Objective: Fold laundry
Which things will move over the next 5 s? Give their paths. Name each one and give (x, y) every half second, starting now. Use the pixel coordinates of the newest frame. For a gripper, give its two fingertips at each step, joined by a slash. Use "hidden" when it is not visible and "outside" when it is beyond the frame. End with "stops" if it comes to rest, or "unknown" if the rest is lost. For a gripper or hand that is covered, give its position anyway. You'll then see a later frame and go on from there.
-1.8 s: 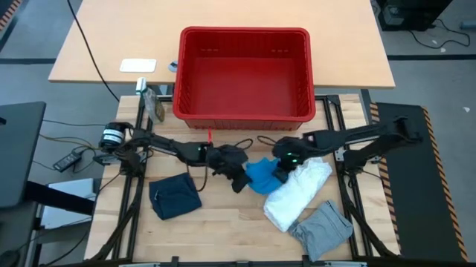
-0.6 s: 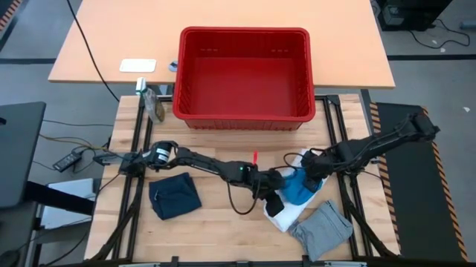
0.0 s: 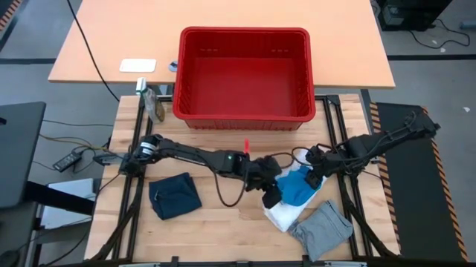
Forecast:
bright blue cloth: (296, 186) (295, 187) (271, 195) (253, 188) (253, 188) (253, 188) (253, 188) (253, 188) (251, 188) stops
white folded garment: (296, 191) (295, 191) (271, 199) (253, 191) stops
robot's left gripper: (278, 185)/(282, 194) (259, 194)/(264, 202) (245, 198)/(249, 205) (230, 182)/(234, 190) (206, 195)/(212, 199) (205, 213)/(215, 217) (214, 221)/(225, 224) (222, 220)/(234, 223) (228, 207)/(239, 210) (232, 204)/(238, 206) (235, 199)/(238, 201)
robot's right gripper: (306, 180)/(312, 174) (303, 185)/(309, 178) (277, 195)/(282, 190) (257, 180)/(262, 176) (255, 179)/(257, 174) (263, 183)/(266, 176) (272, 181)/(276, 172) (275, 177)/(281, 166) (263, 181)/(271, 168) (258, 189)/(265, 178) (259, 189)/(264, 182)

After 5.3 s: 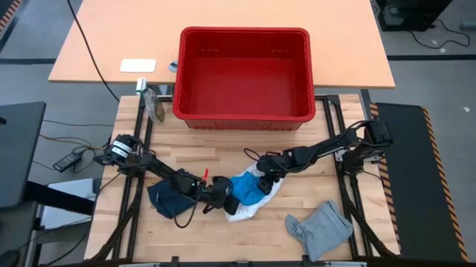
bright blue cloth: (248, 188) (249, 185) (244, 149) (239, 113) (235, 86) (236, 92) stops
white folded garment: (254, 191) (255, 190) (250, 155) (244, 120) (239, 93) (237, 98) stops
navy folded garment: (175, 194) (175, 194) (175, 194) (175, 194) (175, 194) (175, 194) (175, 194) (175, 194) (175, 193) (175, 193) (185, 182)
robot's left gripper: (236, 199)/(238, 200) (239, 198)/(240, 199) (233, 160)/(234, 160) (214, 92)/(215, 92) (218, 97)/(220, 97) (214, 84)/(218, 85) (206, 95)/(211, 97) (204, 159)/(211, 163) (180, 196)/(187, 200) (171, 216)/(177, 219) (184, 211)/(189, 214)
robot's right gripper: (259, 189)/(262, 184) (261, 185)/(262, 183) (249, 150)/(250, 148) (241, 89)/(243, 89) (250, 93)/(255, 92) (251, 86)/(262, 85) (260, 94)/(271, 91) (259, 131)/(267, 122) (259, 149)/(266, 139) (253, 152)/(262, 144) (254, 162)/(263, 154)

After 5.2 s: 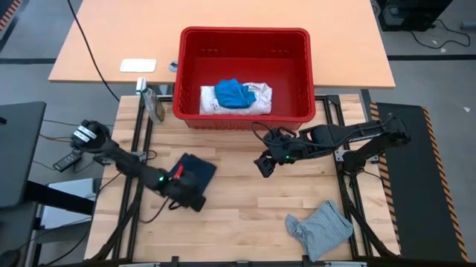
navy folded garment: (190, 177) (197, 174) (197, 174) (197, 174) (205, 175) (217, 178) (230, 169) (233, 107) (233, 93) (231, 96) (231, 96)
robot's left gripper: (197, 197)/(201, 200) (209, 196)/(213, 201) (180, 180)/(188, 187) (181, 178)/(192, 187) (184, 172)/(195, 179) (209, 181)/(212, 183) (231, 178)/(232, 178) (240, 119)/(240, 120) (230, 87)/(231, 87) (224, 104)/(229, 104) (216, 84)/(224, 86)
robot's right gripper: (255, 163)/(264, 155) (251, 165)/(260, 157) (239, 190)/(247, 181) (244, 192)/(252, 183) (247, 194)/(254, 184) (250, 192)/(257, 182) (250, 184)/(257, 173) (258, 139)/(264, 130) (267, 104)/(276, 100) (277, 105)/(287, 102) (277, 104)/(288, 102)

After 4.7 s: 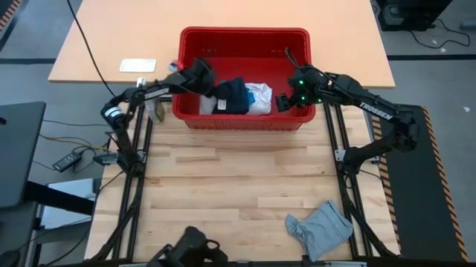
grey folded garment: (321, 230) (321, 230) (321, 230) (321, 230) (321, 229) (321, 229) (309, 218) (280, 192) (277, 190) (273, 192) (266, 175)
robot's left gripper: (222, 95)/(229, 96) (226, 93)/(232, 96) (222, 88)/(231, 94) (240, 87)/(248, 95) (253, 125)/(262, 135) (258, 143)/(267, 152) (258, 151)/(266, 161) (251, 160)/(260, 169) (257, 176)/(266, 182) (265, 186)/(269, 189) (267, 164)/(268, 164)
robot's right gripper: (277, 104)/(288, 102) (278, 108)/(289, 106) (281, 126)/(291, 119) (296, 147)/(303, 137) (307, 178)/(314, 168) (320, 229)/(325, 220) (297, 214)/(303, 207) (280, 187)/(287, 183) (294, 188)/(302, 183) (279, 189)/(285, 185) (269, 177)/(270, 177)

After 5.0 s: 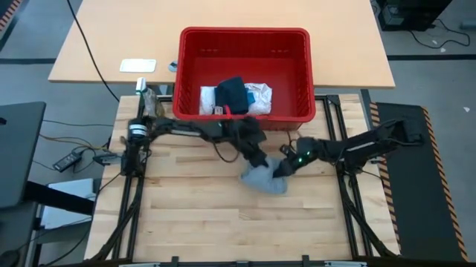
grey folded garment: (266, 175) (246, 108) (238, 94) stops
robot's left gripper: (267, 164)/(268, 164) (250, 101)/(250, 101) (230, 86)/(231, 87) (224, 82)/(228, 86) (206, 64)/(212, 71) (231, 91)/(234, 98) (216, 122)/(218, 127) (186, 129)/(187, 134) (186, 134)/(187, 139) (180, 139)/(180, 144) (186, 147)/(185, 151)
robot's right gripper: (269, 177)/(270, 177) (251, 113)/(251, 113) (244, 94)/(247, 94) (245, 91)/(254, 91) (261, 77)/(268, 73) (266, 102)/(270, 93) (290, 123)/(290, 120) (301, 135)/(301, 135) (301, 142)/(301, 142) stops

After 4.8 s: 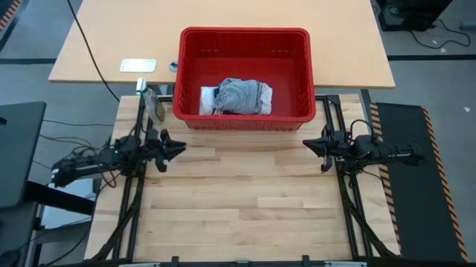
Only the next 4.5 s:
robot's right gripper: (302, 142)/(302, 142) (299, 150)/(299, 149) (297, 155)/(297, 155) stops

